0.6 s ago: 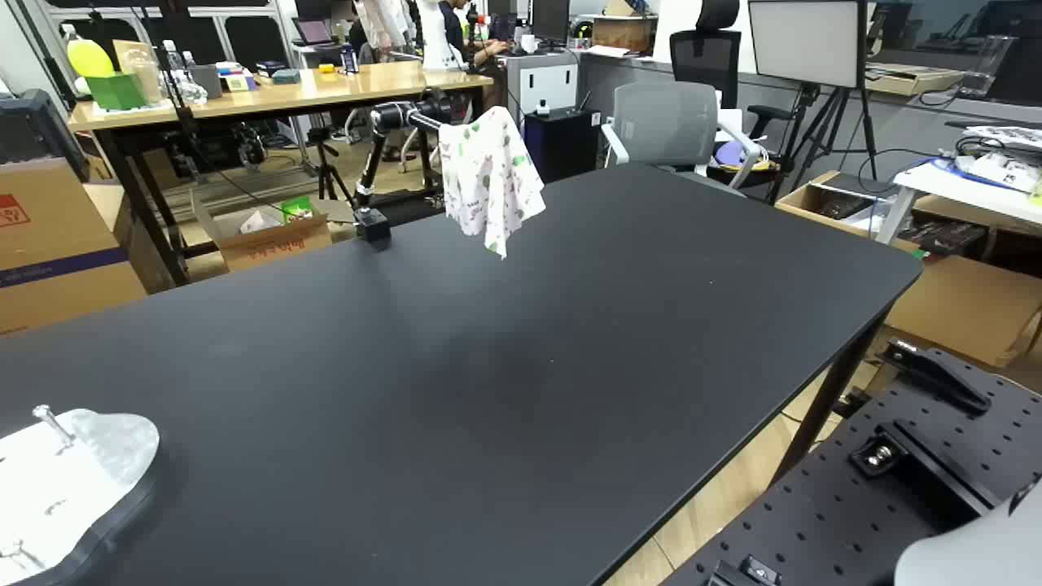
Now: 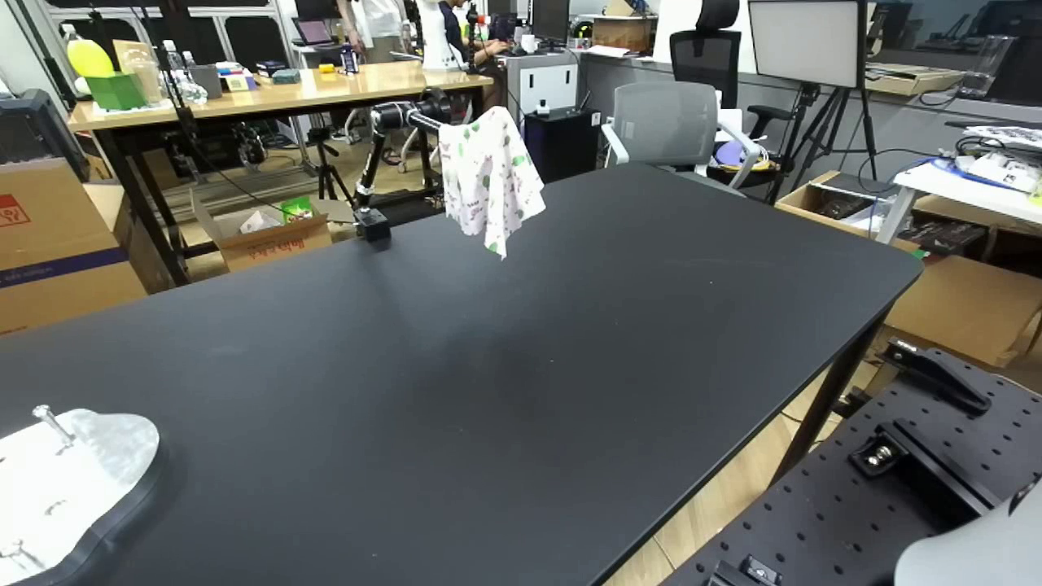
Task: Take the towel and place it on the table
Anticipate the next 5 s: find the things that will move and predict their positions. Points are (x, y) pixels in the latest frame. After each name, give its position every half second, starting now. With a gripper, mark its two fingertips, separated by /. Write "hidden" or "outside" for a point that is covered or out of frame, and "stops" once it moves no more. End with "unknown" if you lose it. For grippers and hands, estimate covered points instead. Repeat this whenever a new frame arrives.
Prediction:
white floral towel: (490, 176) (490, 176) (490, 176) (490, 176) (490, 176) (491, 175) (493, 171) (521, 125) (566, 94) (597, 137) (586, 190)
black robot gripper: outside outside (593, 94)/(599, 68) (559, 123)/(563, 95) (526, 151)/(527, 121) (512, 159)/(512, 138) (523, 142)/(524, 135) (541, 81)/(542, 75) outside (617, 70)/(621, 65) (603, 135)/(606, 130)

